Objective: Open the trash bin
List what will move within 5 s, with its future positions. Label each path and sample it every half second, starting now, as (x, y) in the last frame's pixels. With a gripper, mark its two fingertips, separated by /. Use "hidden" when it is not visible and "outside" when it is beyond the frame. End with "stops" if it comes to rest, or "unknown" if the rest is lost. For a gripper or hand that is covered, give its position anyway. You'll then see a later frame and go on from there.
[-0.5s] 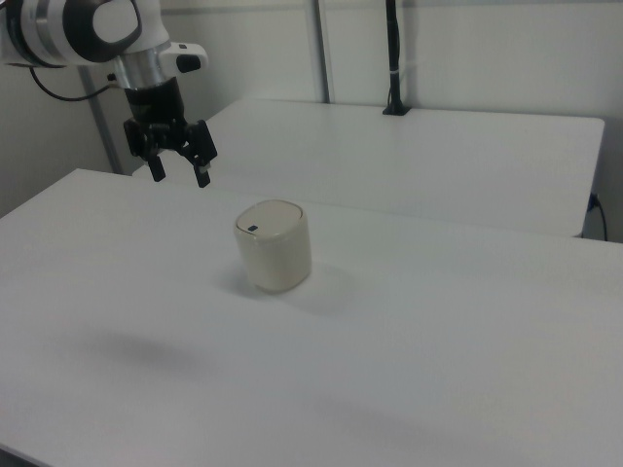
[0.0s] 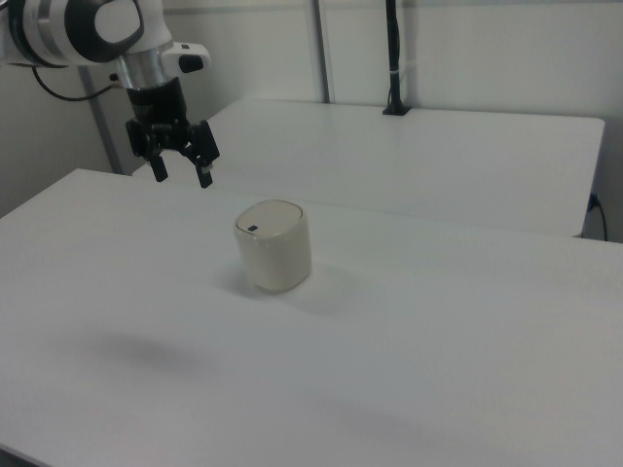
cream trash bin lid: (270, 218) (270, 218) (270, 218) (270, 218) (270, 218) (270, 218) (270, 218) (270, 219) (272, 210) (277, 196) (279, 187)
gripper: (207, 185)/(167, 180) (208, 185)/(167, 180) (201, 190)/(178, 187) (193, 189)/(193, 189) (215, 190)/(215, 190) (237, 199)/(236, 199) (251, 214)/(250, 214) (256, 226)/(255, 226) (255, 221)/(255, 221) (217, 192)/(216, 192) (212, 186)/(192, 185)

